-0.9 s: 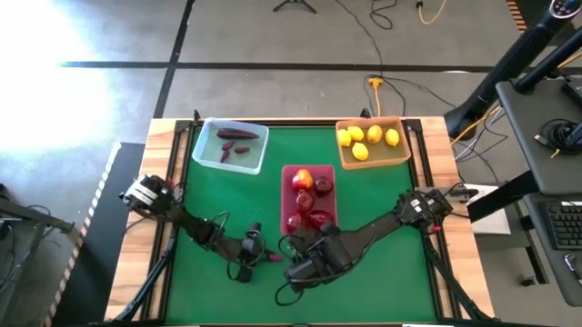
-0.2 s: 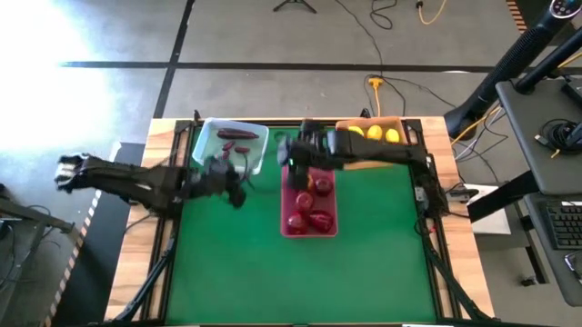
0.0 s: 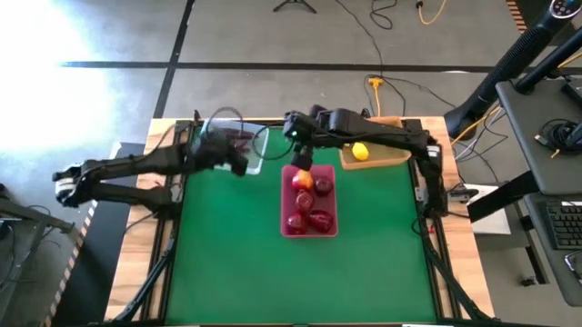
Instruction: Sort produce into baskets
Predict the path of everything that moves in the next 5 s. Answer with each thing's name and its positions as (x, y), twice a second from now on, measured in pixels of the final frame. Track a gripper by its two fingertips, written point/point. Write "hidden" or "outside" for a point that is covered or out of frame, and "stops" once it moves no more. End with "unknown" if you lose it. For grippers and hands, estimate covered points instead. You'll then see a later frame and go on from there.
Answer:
robot's left gripper: (240, 148)/(242, 149) (243, 138)/(245, 138) (248, 138)/(250, 140) (244, 146)/(250, 150) (251, 154)/(255, 160) (258, 123)/(260, 127) (254, 159)/(255, 168) (255, 170)/(254, 180) (249, 183)/(247, 192) (243, 185)/(242, 193) (237, 193)/(236, 203)
robot's right gripper: (297, 148)/(302, 135) (313, 130)/(320, 122) (337, 138)/(343, 133) (341, 151)/(344, 149) (347, 164)/(347, 164) (349, 175)/(349, 175) (358, 189)/(358, 189) (365, 188)/(365, 188) (369, 188)/(369, 188) (366, 197)/(366, 197) (365, 197)/(365, 197)

